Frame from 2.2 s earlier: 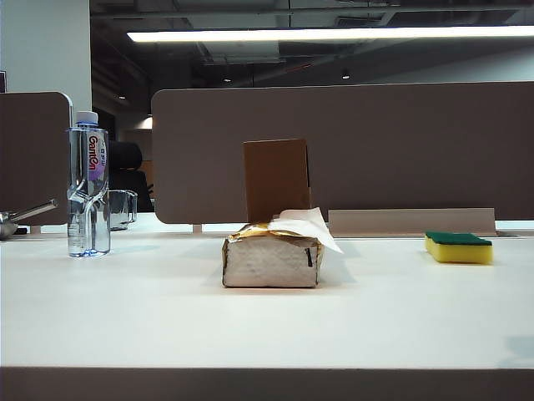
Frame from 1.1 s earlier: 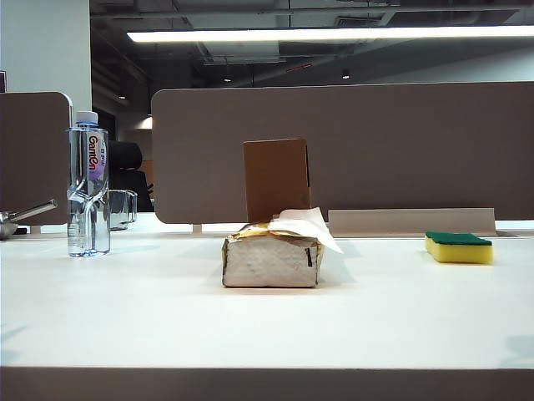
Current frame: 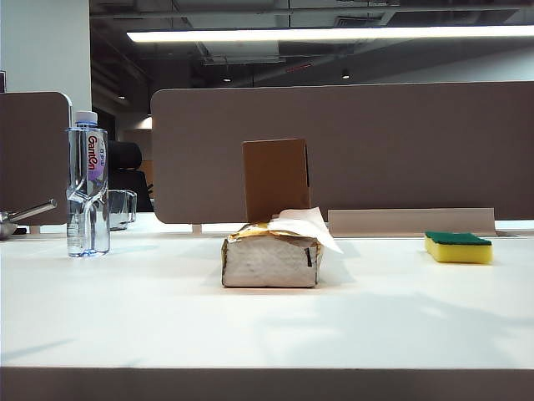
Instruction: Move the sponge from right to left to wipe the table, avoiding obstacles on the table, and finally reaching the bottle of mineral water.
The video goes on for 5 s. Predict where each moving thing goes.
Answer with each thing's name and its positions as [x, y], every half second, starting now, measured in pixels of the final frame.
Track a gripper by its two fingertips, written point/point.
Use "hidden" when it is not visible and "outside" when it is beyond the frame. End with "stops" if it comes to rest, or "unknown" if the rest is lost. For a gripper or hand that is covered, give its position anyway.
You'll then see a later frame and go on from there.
yellow and green sponge: [458, 248] [458, 248] [458, 248] [458, 248] [458, 248] [460, 247] [463, 247] [465, 247] [477, 250] [497, 256] [525, 269]
right gripper: outside outside [478, 137]/[532, 167] [464, 189]/[519, 217] [457, 206]/[509, 229] [447, 233]/[494, 254] [460, 239]/[486, 249] [473, 241]/[479, 245] [486, 246]/[491, 249] [506, 253]/[511, 256] [532, 265]/[532, 268]

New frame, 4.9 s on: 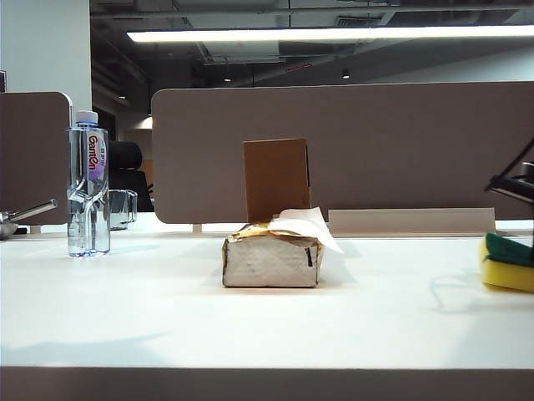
yellow and green sponge: [522, 267] [532, 281] [532, 289] hidden [431, 307] [325, 305] [238, 303] [223, 309] [213, 311] stops
right gripper: [532, 262]/[532, 266] [532, 272]/[532, 275] outside outside [441, 300]/[452, 307] [340, 297]/[352, 306] [263, 296]/[277, 306] [243, 287]/[285, 313] [272, 234]/[318, 258] [348, 149]/[386, 173] [451, 85]/[480, 107]

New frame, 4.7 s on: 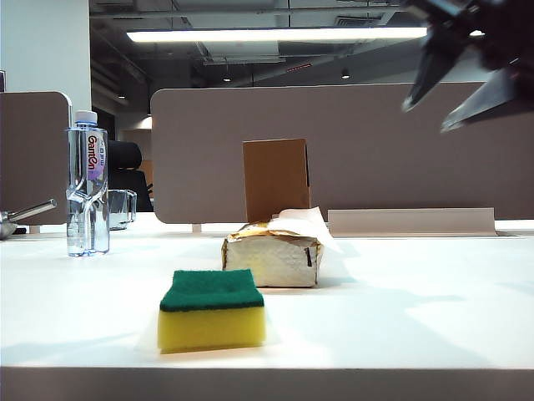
right gripper: [404, 109]/[441, 130] [488, 67]/[510, 88] outside outside outside outside outside outside outside outside outside
left gripper: outside outside outside [63, 77]/[25, 145] [128, 112]/[79, 177] [213, 150]/[151, 207] [233, 209]/[163, 260] [241, 249]/[168, 295] [261, 265]/[189, 304] [266, 270]/[205, 299] [244, 285]/[206, 303]

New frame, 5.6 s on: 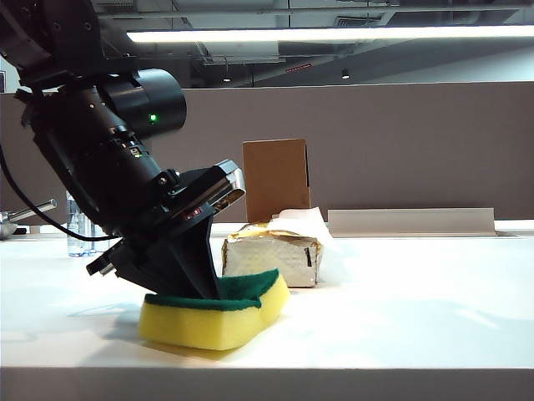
yellow and green sponge: [214, 310] [170, 305] [116, 299] [62, 295] [14, 292] [0, 289] [0, 278] [16, 266] [30, 260] [38, 258] [43, 258]
left gripper: [219, 303]/[207, 308] [174, 298]/[163, 303] [120, 292]/[109, 297] [67, 287]/[57, 292] [15, 285]/[12, 290] [0, 281]/[0, 286] [0, 268]/[0, 273] [13, 257]/[7, 261] [29, 250]/[22, 254] [39, 248]/[29, 252] [46, 249]/[23, 253]

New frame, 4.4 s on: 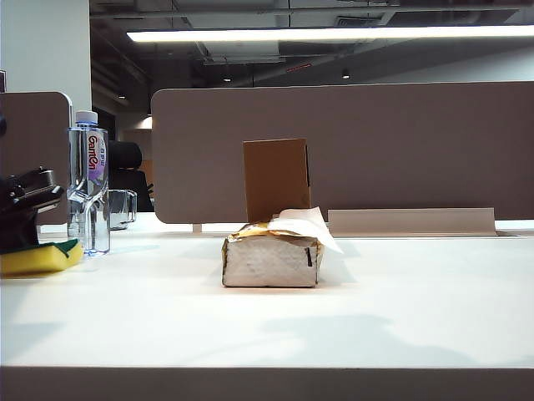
left gripper: [38, 248]/[30, 252] [45, 249]/[24, 253] [51, 236]/[21, 242] [42, 114]/[10, 126] [35, 21]/[1, 36] outside outside outside outside outside outside

